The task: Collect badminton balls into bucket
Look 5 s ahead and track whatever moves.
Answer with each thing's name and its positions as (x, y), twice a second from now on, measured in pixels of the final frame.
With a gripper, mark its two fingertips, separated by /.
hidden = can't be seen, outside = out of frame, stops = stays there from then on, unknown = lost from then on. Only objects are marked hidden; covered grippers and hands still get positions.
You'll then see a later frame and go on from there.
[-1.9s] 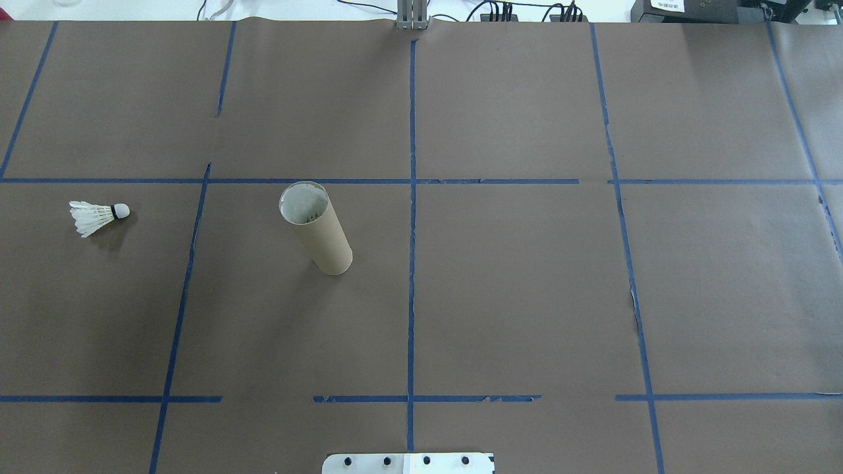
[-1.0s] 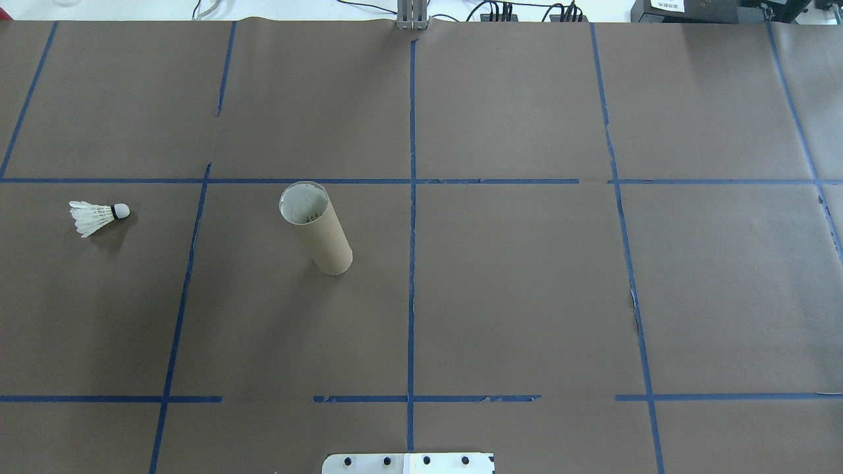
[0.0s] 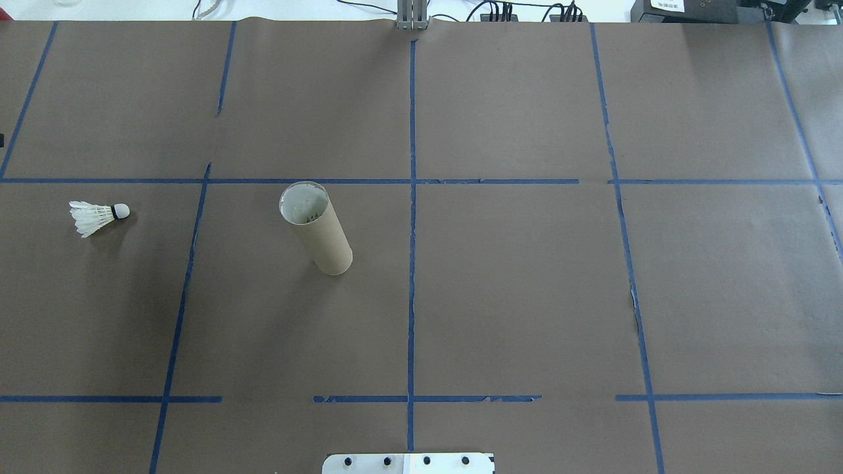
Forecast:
white feather shuttlecock: (97, 217) (97, 217) (97, 217) (97, 217) (97, 217) (100, 223) (102, 207) (114, 185) (142, 149) (177, 117) (221, 159)
black robot gripper: outside (30, 169)/(4, 194) (62, 179)/(30, 204) (99, 189)/(67, 212) (112, 200)/(88, 215) (110, 215)/(101, 220) (112, 199)/(105, 204) (124, 175)/(117, 180) (155, 141)/(147, 145) (197, 108)/(189, 112) (246, 155)/(239, 157)

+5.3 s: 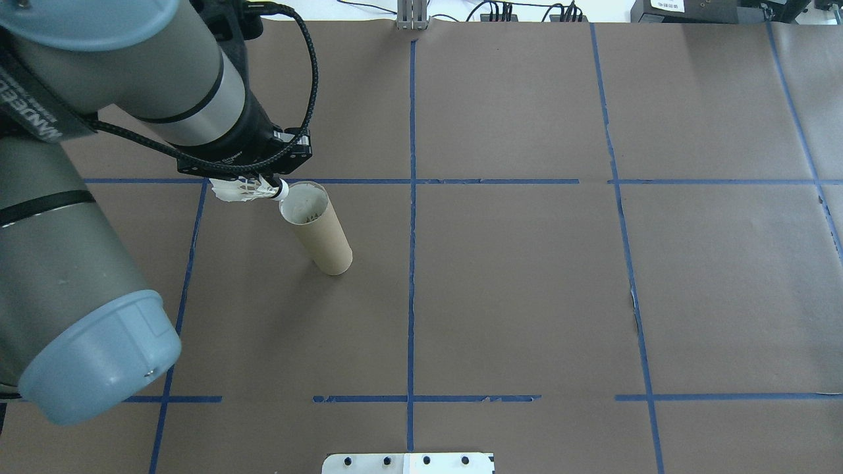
white feather shuttlecock: (246, 183) (261, 175) (273, 179) (281, 183) (288, 190) (302, 202) stops
black robot gripper: (274, 182)/(267, 183) (283, 172)/(278, 175) (292, 176)/(287, 179) (299, 181)/(294, 183) (306, 187)/(301, 190) (321, 188)/(305, 193) (309, 159)/(272, 162) (218, 113)/(166, 99) outside outside outside

